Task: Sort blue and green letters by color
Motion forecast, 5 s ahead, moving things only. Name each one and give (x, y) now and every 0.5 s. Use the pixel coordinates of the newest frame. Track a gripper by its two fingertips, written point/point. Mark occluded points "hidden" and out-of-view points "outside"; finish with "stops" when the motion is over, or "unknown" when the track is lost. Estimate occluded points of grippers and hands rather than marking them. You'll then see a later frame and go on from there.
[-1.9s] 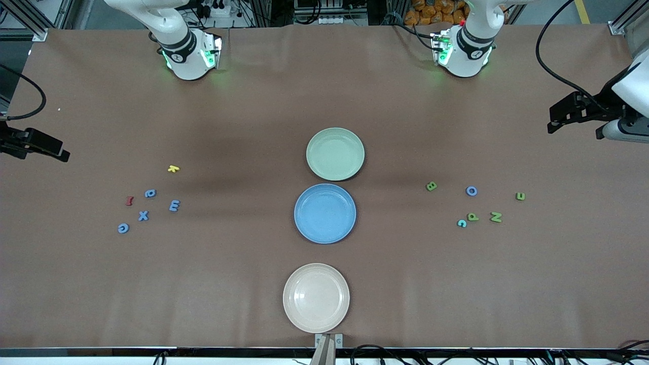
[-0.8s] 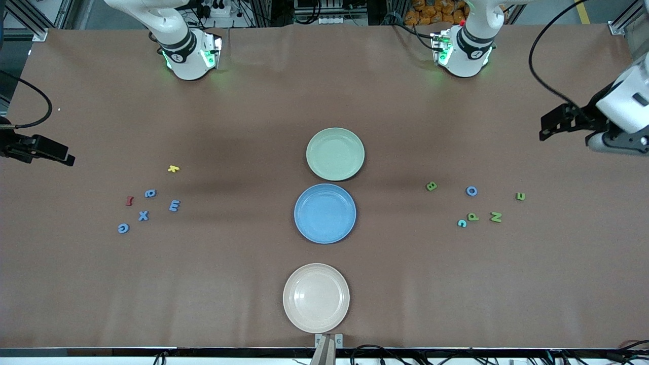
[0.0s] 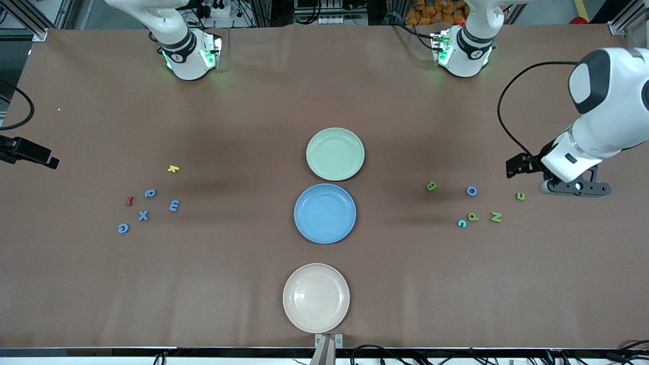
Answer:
robot's left gripper: (509, 176)/(543, 179) (501, 191)/(533, 193) (493, 204)/(523, 205) (484, 213)/(512, 215) (477, 219)/(503, 221) (472, 222)/(496, 223) (473, 222)/(494, 223) (472, 221)/(492, 222) (468, 221)/(489, 221) stops
robot's right gripper: (19, 160)/(56, 165) (18, 170)/(55, 176) (32, 184)/(67, 190) (68, 202)/(99, 207) (107, 209)/(134, 213) (134, 209)/(159, 215) (151, 209)/(174, 217) (160, 204)/(181, 211) (170, 208)/(179, 211) (171, 208)/(177, 211) (165, 217)/(172, 220)

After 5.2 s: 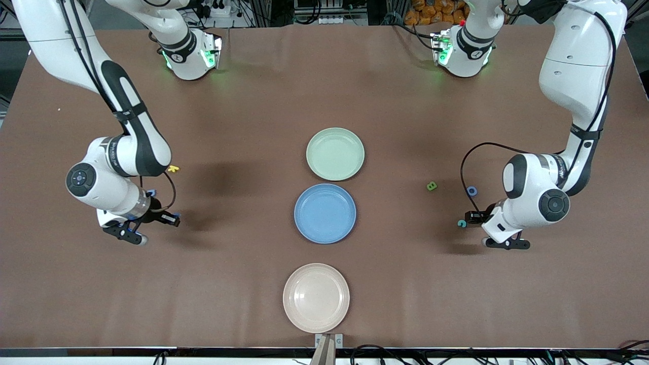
blue letter E: (175, 218) (204, 222) (259, 216) (283, 212) (304, 207) (315, 205) stops
robot's left gripper: (468, 220)/(487, 221) (468, 220)/(485, 221) (469, 221)/(484, 221) (471, 221)/(482, 222) (473, 220)/(483, 220) (469, 208)/(480, 210) (435, 197)/(446, 198) (402, 185)/(413, 185) (366, 179)/(376, 178) (343, 168)/(353, 167) (332, 161)/(346, 159)
robot's right gripper: (170, 221)/(177, 223) (199, 224)/(206, 227) (252, 221)/(259, 223) (289, 209)/(297, 210) (309, 197)/(320, 198) (288, 205)/(314, 207) (239, 226)/(265, 233) (177, 237)/(203, 242) (117, 235)/(146, 238) (116, 225)/(144, 227) (126, 220)/(152, 222)

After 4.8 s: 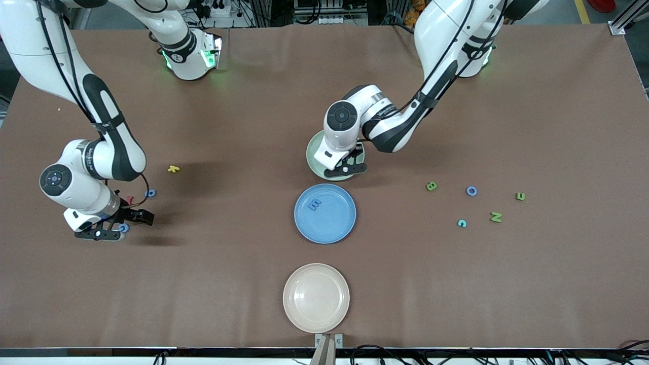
robot's left gripper: (335, 160)/(344, 159) (333, 168)/(356, 163) (370, 175)/(399, 172) (431, 182)/(463, 188) (447, 183)/(477, 193) (434, 173)/(460, 183) (429, 174)/(449, 186) (423, 178)/(440, 191) (425, 179)/(440, 191) (424, 179)/(437, 189) (424, 178)/(436, 188)
robot's right gripper: (123, 221)/(150, 223) (130, 219)/(153, 220) (138, 218)/(151, 219) (139, 218)/(151, 219) (141, 218)/(150, 219) (147, 220)/(155, 221) (160, 230)/(168, 231) (198, 241)/(206, 242) (253, 240)/(262, 241) (295, 225)/(304, 224) (309, 213)/(325, 212)

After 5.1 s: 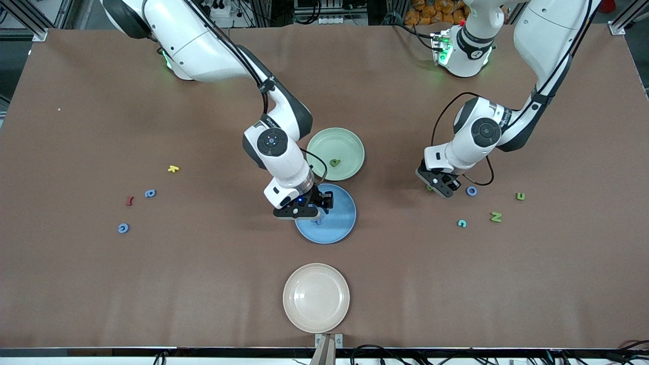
green letter B: (431, 187) hidden hidden hidden hidden hidden (351, 153) hidden (353, 153) stops
robot's left gripper: (424, 178)/(436, 188) (426, 181)/(435, 188) (429, 185)/(431, 186) (430, 189)/(432, 191) (416, 186)/(419, 188) (369, 161)/(371, 162) (346, 147)/(352, 148) (348, 152)/(372, 157) (401, 175)/(429, 181) (453, 190)/(482, 194) (477, 202)/(504, 203)
robot's right gripper: (309, 211)/(327, 211) (287, 219)/(314, 222) (236, 227)/(262, 232) (169, 222)/(197, 224) (122, 203)/(150, 205) (120, 190)/(146, 191) (136, 190)/(161, 191) (145, 193)/(160, 194) (147, 194)/(157, 195) (160, 207)/(170, 208) (210, 218)/(220, 220)

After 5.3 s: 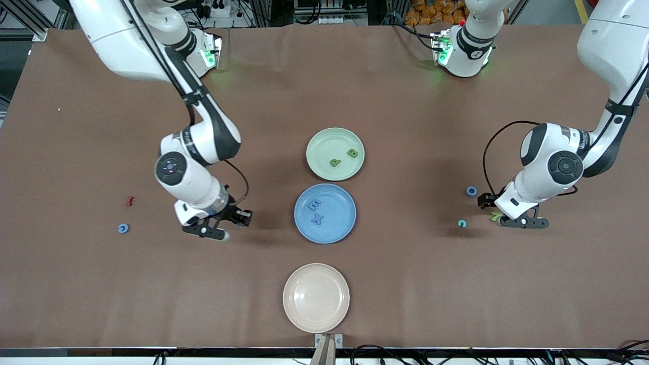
robot's left gripper: (483, 207)/(509, 209) (487, 213)/(510, 215) (486, 214)/(508, 217) (487, 216)/(506, 219) (487, 217)/(504, 220) (489, 219)/(499, 220) (487, 220)/(497, 222) (458, 211)/(469, 213) (386, 184)/(397, 185) (339, 158)/(349, 158) (323, 152)/(333, 152)
robot's right gripper: (237, 221)/(246, 223) (280, 214)/(290, 215) (305, 204)/(315, 205) (303, 200)/(326, 203) (271, 218)/(297, 223) (208, 234)/(234, 239) (147, 238)/(174, 241) (114, 234)/(142, 235) (95, 230)/(123, 228) (107, 226)/(133, 224) (117, 226)/(133, 225)

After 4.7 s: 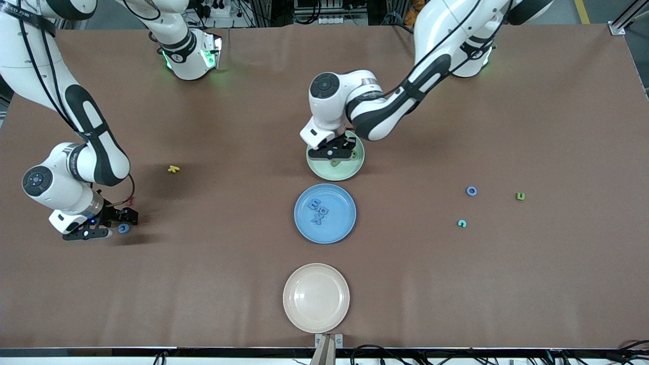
rounded blue letter G: (123, 228) (123, 228) (125, 230) (141, 234) (191, 239) (247, 233) (294, 220) (301, 216) (306, 213) stops
robot's left gripper: (330, 154)/(340, 155) (323, 156)/(335, 156) (335, 176)/(363, 173) (397, 184)/(428, 184) (450, 192)/(483, 195) (480, 191)/(512, 195) (501, 190)/(531, 197) (523, 185)/(550, 195) (522, 186)/(544, 194) (520, 191)/(538, 197) (516, 193)/(532, 199)
robot's right gripper: (110, 225)/(135, 222) (118, 227)/(129, 226) (119, 228)/(129, 227) (134, 232)/(144, 233) (188, 236)/(197, 238) (242, 230)/(252, 231) (288, 219)/(298, 220) (302, 208)/(319, 209) (282, 214)/(309, 217) (206, 233)/(233, 236) (149, 233)/(177, 236)

